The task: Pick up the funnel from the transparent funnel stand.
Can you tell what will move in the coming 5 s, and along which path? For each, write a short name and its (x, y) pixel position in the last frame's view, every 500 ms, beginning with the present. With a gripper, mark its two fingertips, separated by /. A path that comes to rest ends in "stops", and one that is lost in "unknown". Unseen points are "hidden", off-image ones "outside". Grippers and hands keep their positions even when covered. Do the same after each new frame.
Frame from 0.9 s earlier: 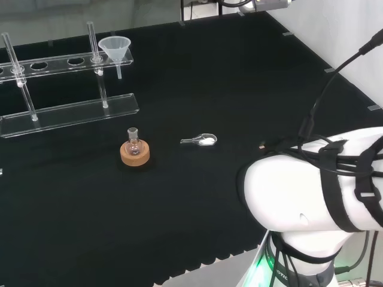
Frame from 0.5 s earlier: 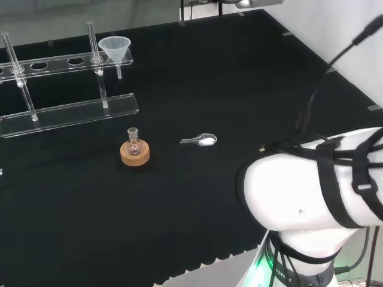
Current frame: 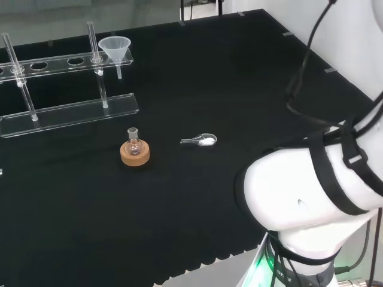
robot gripper: outside outside outside outside outside outside (89, 27)/(99, 11) (90, 28)/(100, 12) (91, 32)/(101, 14) (92, 42)/(102, 21) (93, 51)/(103, 28)

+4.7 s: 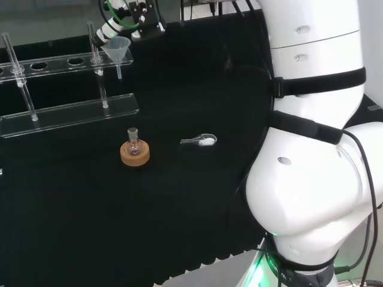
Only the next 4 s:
robot gripper: (93, 46)/(102, 24) (93, 54)/(104, 30) (94, 61)/(105, 36) (100, 63)/(111, 38) (102, 62)/(112, 37) (97, 62)/(108, 37) (96, 61)/(106, 39) (102, 64)/(107, 49) (102, 65)/(106, 53)

